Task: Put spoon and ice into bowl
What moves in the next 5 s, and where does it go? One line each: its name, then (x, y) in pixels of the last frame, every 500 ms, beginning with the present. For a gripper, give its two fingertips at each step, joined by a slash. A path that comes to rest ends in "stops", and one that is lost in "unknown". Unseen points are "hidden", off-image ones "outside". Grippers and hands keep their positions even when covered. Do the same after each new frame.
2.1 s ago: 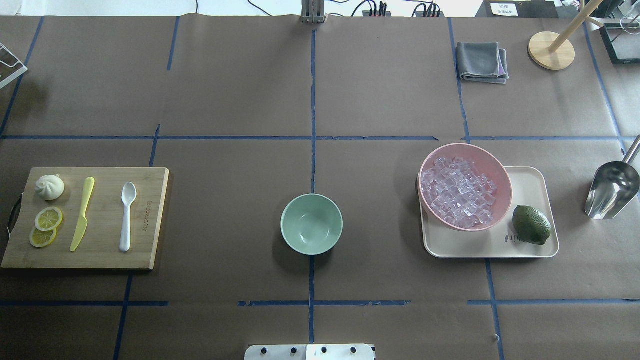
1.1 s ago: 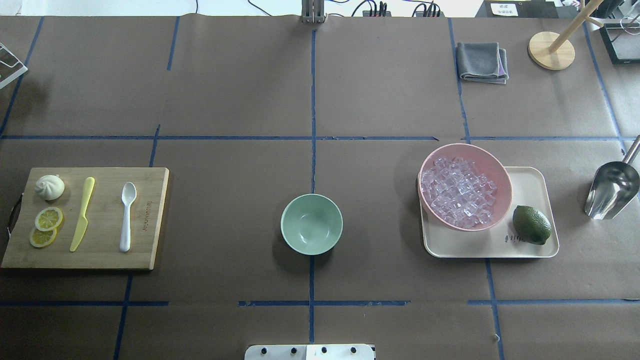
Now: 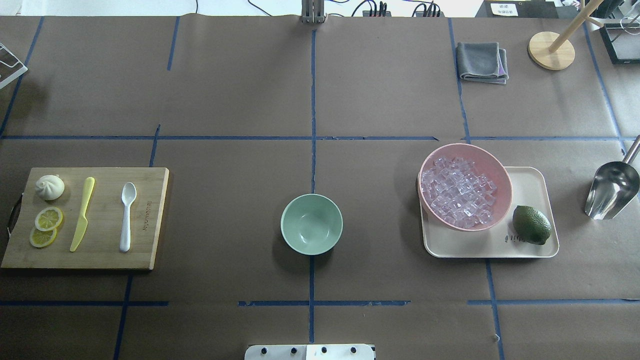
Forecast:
white plastic spoon: (127, 215) (127, 215) (127, 215) (127, 215) (127, 215) (127, 215) (126, 215) (140, 214) (170, 212) (201, 209) (239, 212)
robot's left gripper: outside outside/(42, 143) (65, 175)/(105, 166) (100, 195)/(135, 186) (112, 211)/(144, 204) (114, 214)/(143, 208) (117, 214)/(139, 210) (125, 213)/(130, 211) (130, 214)/(136, 212) (187, 199)/(193, 197) (273, 214)/(279, 212)
robot's right gripper: outside outside outside outside outside outside outside outside outside (628, 129)/outside (584, 123)/(621, 132)

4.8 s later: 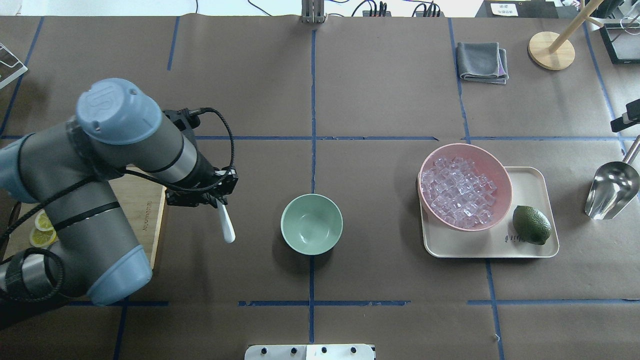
white plastic spoon: (221, 208) (273, 220) (325, 232) (318, 237) stops
robot's left gripper: (246, 207)/(252, 204) (306, 228)/(312, 225) (321, 227)/(327, 225) (291, 234)/(317, 222) (243, 214)/(285, 197) (165, 193)/(211, 180) (116, 183)/(165, 171) (102, 184)/(154, 175) (99, 182)/(150, 172) stops
robot's right gripper: (598, 126)/(635, 134) (565, 120)/(604, 130) (549, 118)/(588, 128) (536, 117)/(575, 128) (498, 130)/(539, 138) (458, 160)/(497, 164) (442, 185)/(480, 182) (447, 188)/(483, 180) (450, 189)/(482, 182) (450, 190)/(477, 184) (450, 192)/(477, 186)

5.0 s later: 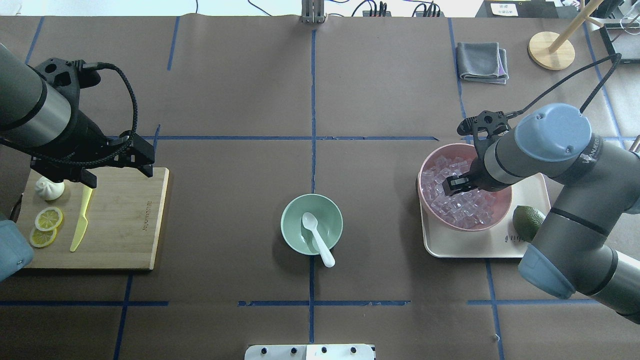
clear ice cube: (455, 191) (455, 191) (460, 188) (453, 176) (406, 183) (339, 193) (307, 203) (301, 214) (299, 220) stops
robot's left gripper: (97, 182)/(149, 172) (97, 182)/(148, 172) (97, 182)/(148, 172) (92, 181)/(143, 172) (31, 165)/(83, 168) (7, 149)/(58, 152) outside/(48, 133) outside/(23, 131) outside outside outside
robot's right gripper: (450, 192)/(477, 186) (452, 192)/(477, 186) (460, 187)/(471, 185) (455, 177)/(467, 175) (403, 180)/(415, 178) (344, 191)/(356, 190) (309, 202)/(321, 202) (302, 204)/(325, 203) (301, 197)/(343, 195) (357, 176)/(401, 171) (471, 133)/(512, 125)

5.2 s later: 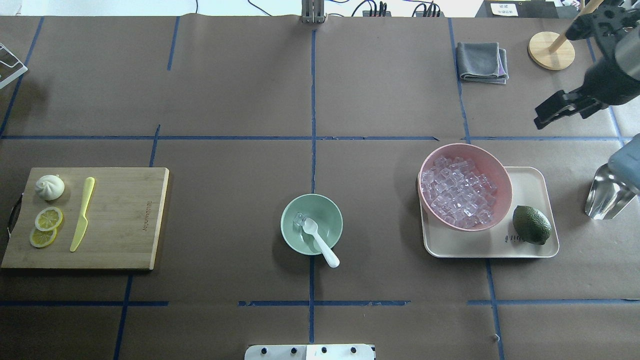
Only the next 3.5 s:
robot's right gripper: (537, 125)/(579, 115) (634, 114)/outside outside outside outside outside stops

